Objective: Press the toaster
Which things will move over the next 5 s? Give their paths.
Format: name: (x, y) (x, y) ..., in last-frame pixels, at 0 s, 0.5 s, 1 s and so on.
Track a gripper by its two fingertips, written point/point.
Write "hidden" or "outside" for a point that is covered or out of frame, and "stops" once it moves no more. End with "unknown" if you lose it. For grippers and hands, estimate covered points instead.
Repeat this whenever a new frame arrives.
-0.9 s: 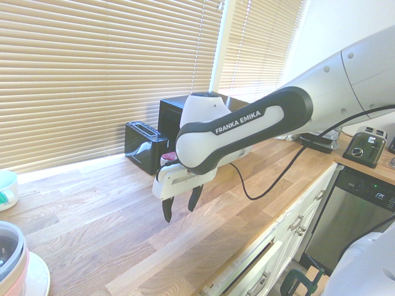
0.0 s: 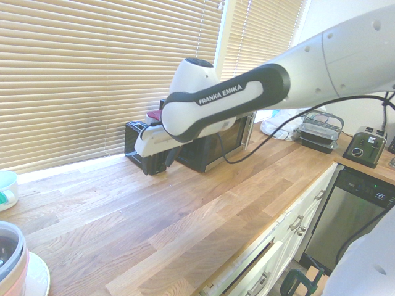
black toaster lever: (163, 147) (163, 147) (163, 147) (163, 147) (163, 147) (163, 147) (163, 147) (163, 147) (163, 150) (163, 153) (162, 157)
robot gripper: (146, 175)/(168, 166) (149, 151)/(170, 145) (142, 138)/(163, 134) (147, 132)/(166, 130) (150, 134)/(169, 131) (152, 134)/(169, 132) (159, 135)/(164, 134) (164, 136)/(166, 136) (163, 142)/(165, 142) (163, 148)/(164, 148) (162, 155)/(164, 154)

